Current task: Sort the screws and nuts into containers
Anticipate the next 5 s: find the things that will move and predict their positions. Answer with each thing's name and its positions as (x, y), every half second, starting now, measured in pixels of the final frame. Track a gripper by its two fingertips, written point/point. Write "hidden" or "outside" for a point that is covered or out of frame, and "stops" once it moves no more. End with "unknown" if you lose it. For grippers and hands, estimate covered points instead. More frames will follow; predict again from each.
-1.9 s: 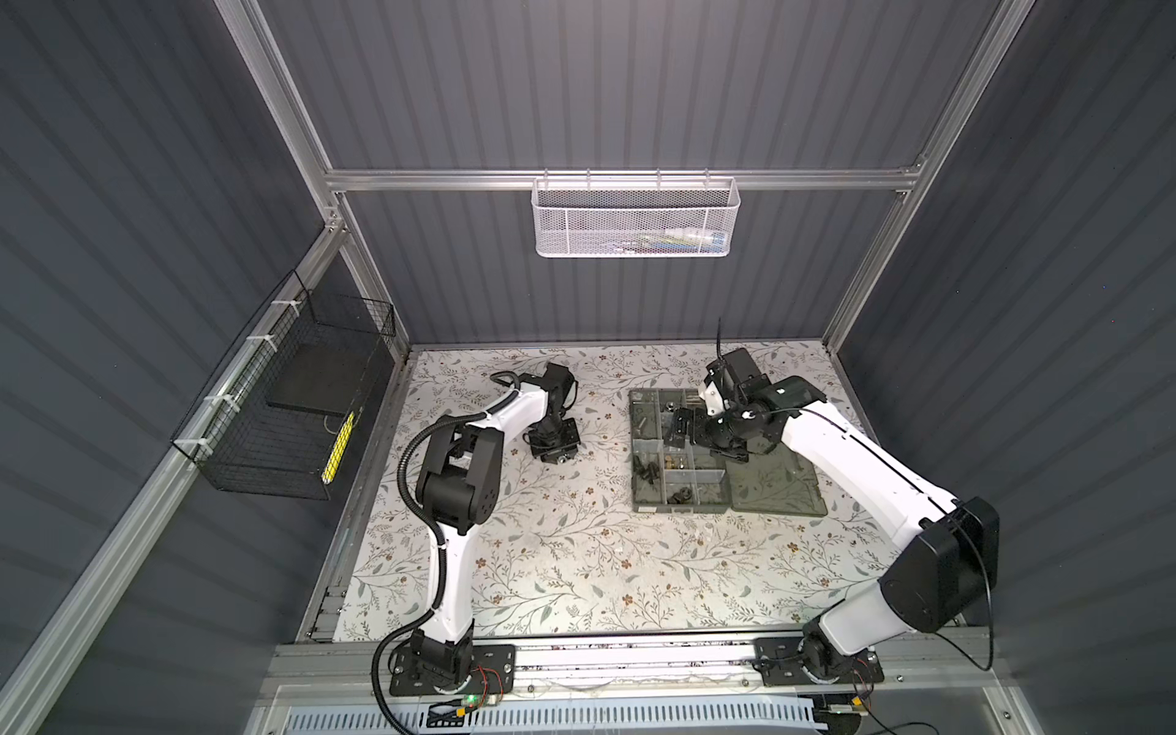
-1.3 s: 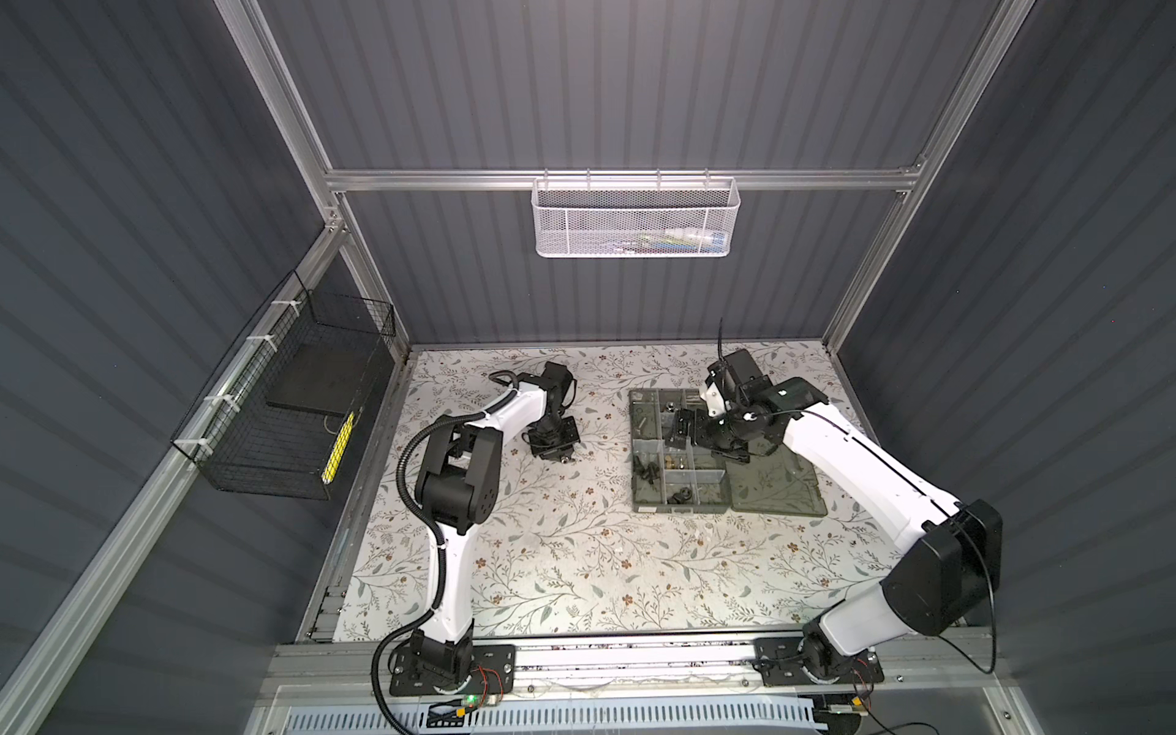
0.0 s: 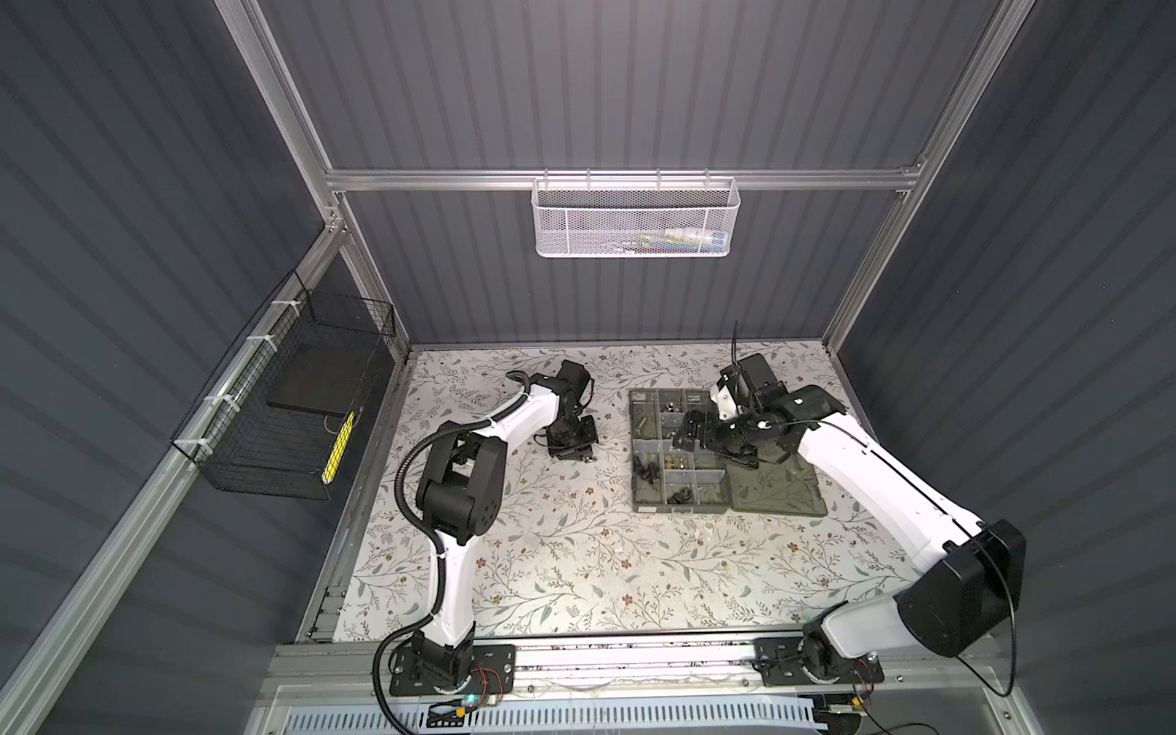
robot's left gripper: (582, 458)/(589, 455) (582, 469)/(595, 465) (577, 466)/(591, 462) (582, 457)/(588, 455) (579, 458)/(592, 454) (584, 464)/(591, 462) (579, 485)/(591, 481) (577, 481)/(590, 477) (565, 488)/(573, 486) (567, 480)/(573, 478) (555, 460)/(570, 455)

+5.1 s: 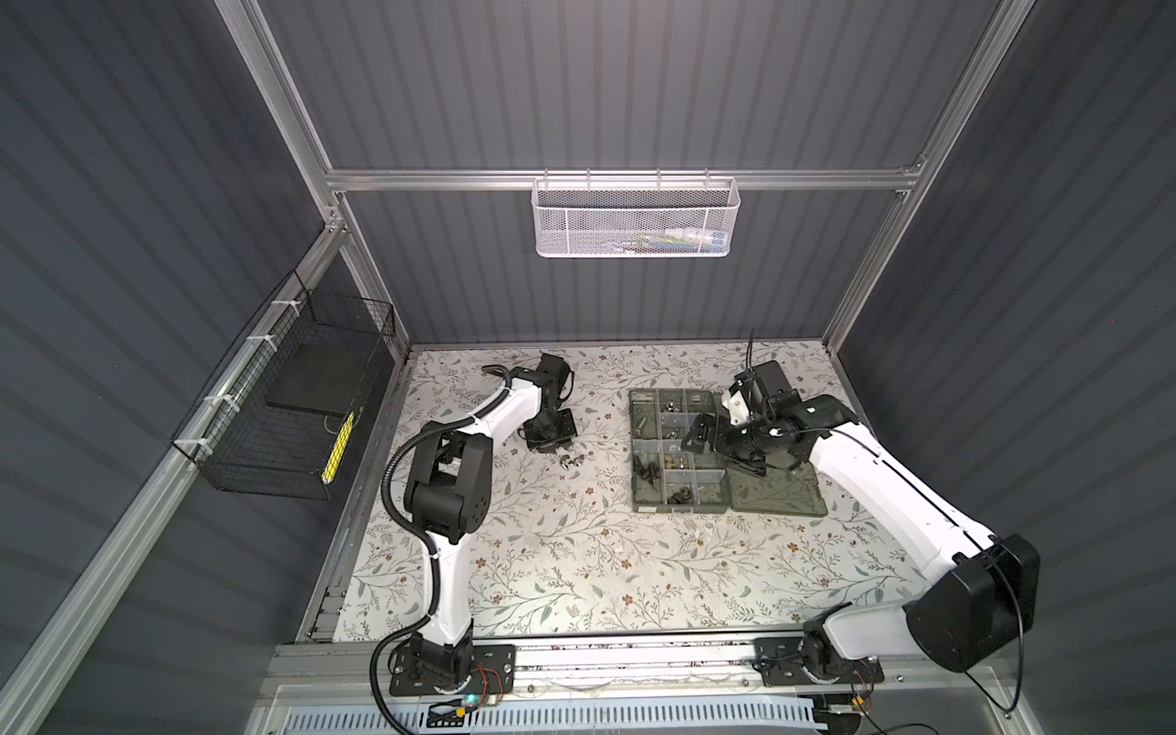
small dark screw: (564, 459) (563, 460) (562, 461) (562, 461) hidden hidden hidden hidden (643, 424) stops
robot's left gripper: (557, 452)/(567, 449) (555, 463)/(564, 461) (555, 465)/(560, 464) (565, 458)/(568, 457) (603, 419)/(605, 419) (660, 422)/(662, 421) (669, 428)/(678, 424) (583, 420)/(603, 413) (570, 459)/(586, 459) (574, 461)/(583, 462) (571, 467)/(581, 468)
robot's right gripper: (683, 446)/(724, 463) (683, 446)/(725, 463) (683, 446)/(725, 463) (685, 444)/(727, 462) (697, 439)/(740, 459) (728, 432)/(769, 458) (738, 440)/(781, 465) (724, 444)/(766, 466) (701, 452)/(744, 472) stops

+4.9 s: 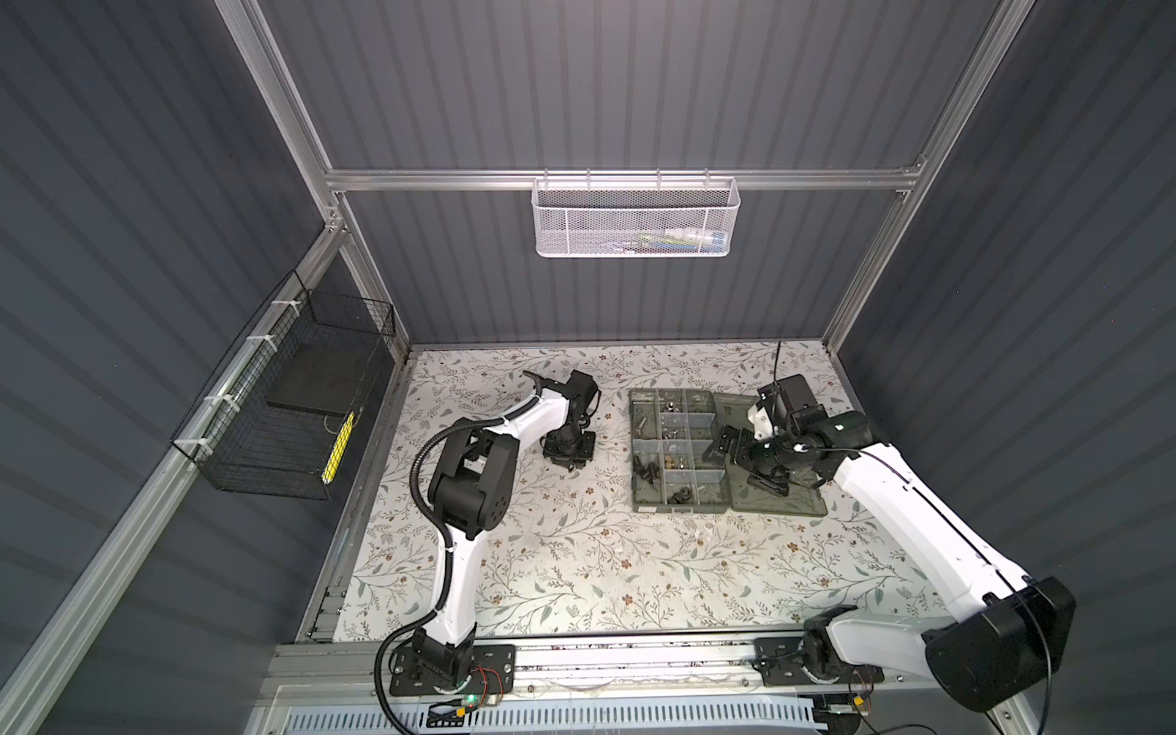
small dark screw: (573, 467) (573, 467) hidden hidden hidden (643, 424) stops
robot's left gripper: (571, 467)/(582, 468) (580, 462)/(582, 462) (612, 419)/(614, 419) (673, 424)/(677, 423) (646, 416)/(668, 413) (549, 436)/(565, 432) (556, 452)/(570, 448) (540, 446)/(554, 441) (545, 444)/(553, 440) (551, 444)/(553, 443) (643, 400)/(645, 399)
robot's right gripper: (704, 458)/(746, 481) (702, 457)/(745, 480) (712, 454)/(755, 479) (737, 454)/(780, 483) (738, 463)/(780, 493) (699, 459)/(743, 482) (701, 456)/(744, 480) (703, 455)/(747, 479) (704, 455)/(748, 479) (707, 454)/(750, 479) (726, 454)/(769, 482)

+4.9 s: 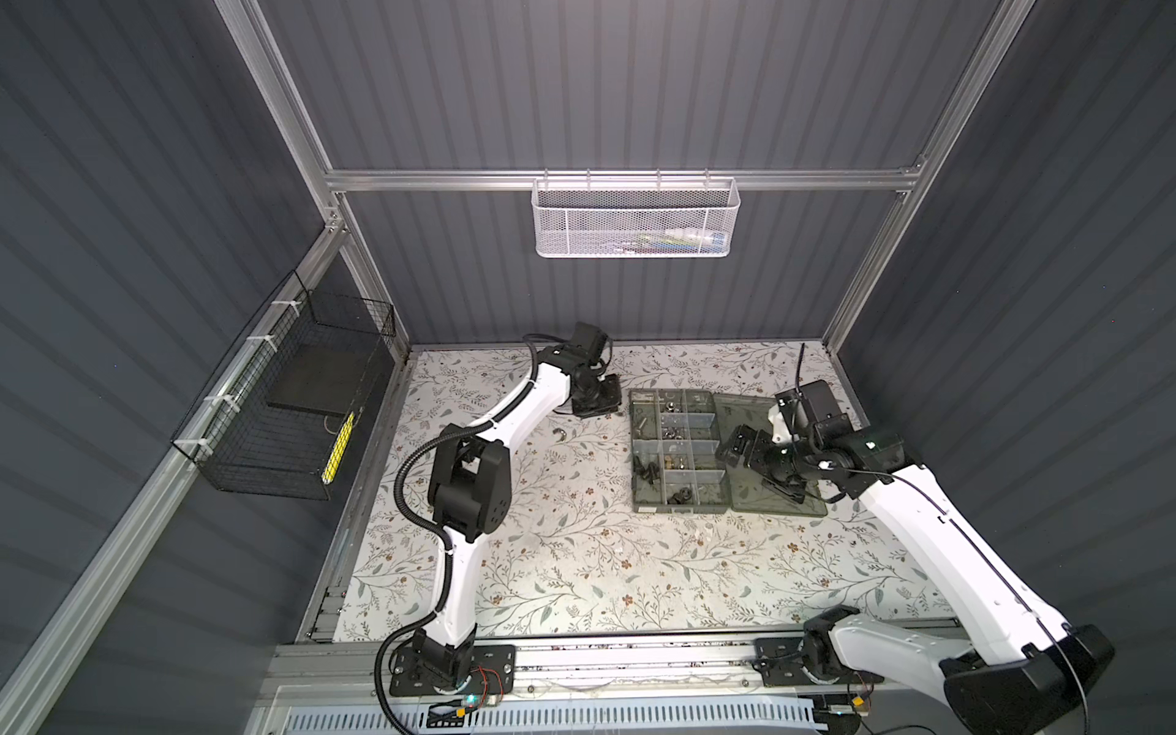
robot's left gripper: (613, 410)/(615, 409) (664, 418)/(668, 417) (647, 412)/(673, 407) (541, 428)/(565, 419) (554, 440)/(569, 434) (560, 433)/(568, 430) (566, 429)/(568, 428) (611, 423)/(613, 423) (671, 397)/(673, 396) (669, 424)/(679, 422) (645, 408)/(685, 404)
robot's right gripper: (718, 455)/(762, 481) (746, 458)/(790, 489) (743, 459)/(786, 490) (708, 455)/(752, 480) (704, 453)/(749, 477) (705, 453)/(749, 475) (706, 452)/(750, 474) (724, 445)/(767, 471) (744, 444)/(787, 474) (751, 453)/(793, 484) (768, 432)/(814, 459)

